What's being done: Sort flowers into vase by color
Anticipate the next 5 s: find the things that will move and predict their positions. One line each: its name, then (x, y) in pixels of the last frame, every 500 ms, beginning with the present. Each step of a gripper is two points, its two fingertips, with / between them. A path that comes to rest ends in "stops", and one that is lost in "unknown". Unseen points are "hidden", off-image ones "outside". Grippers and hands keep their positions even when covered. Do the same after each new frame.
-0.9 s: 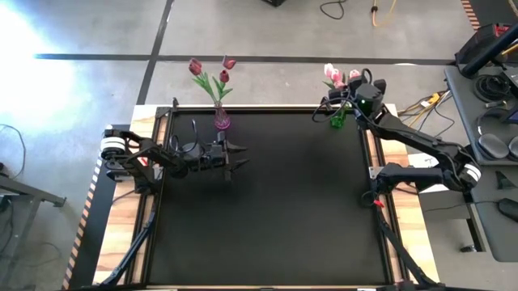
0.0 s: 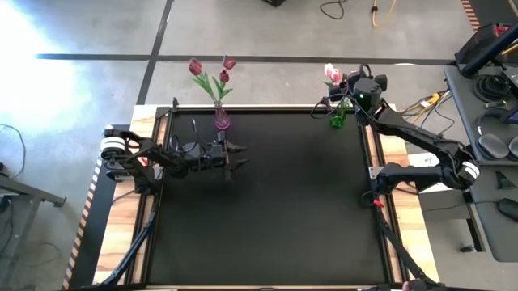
left gripper: (249, 160)/(248, 149) (249, 160)/(248, 149) (248, 158)/(246, 149) (240, 150)/(240, 148) (233, 150)/(232, 148) (226, 151)/(225, 149) (222, 151)/(222, 150) (215, 150)/(215, 148) (204, 143)/(203, 142) (199, 143)/(199, 142) (201, 148)/(201, 147)
right gripper: (340, 95)/(350, 88) (334, 86)/(347, 78) (334, 82)/(346, 74) (331, 91)/(335, 86) (324, 121)/(327, 118) (319, 146)/(320, 145) (322, 153)/(323, 151) (329, 155)/(329, 153) (333, 149)/(334, 147) (336, 145)/(338, 143) (335, 144)/(337, 142)

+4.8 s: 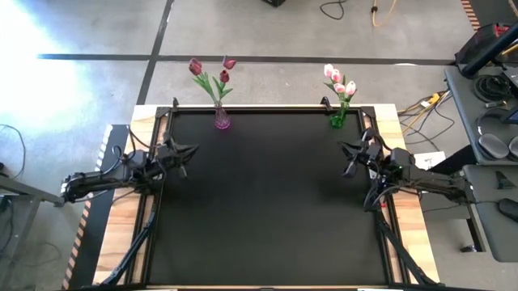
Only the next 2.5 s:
left gripper: (200, 146)/(199, 145) (203, 151)/(203, 149) (206, 154)/(205, 152) stops

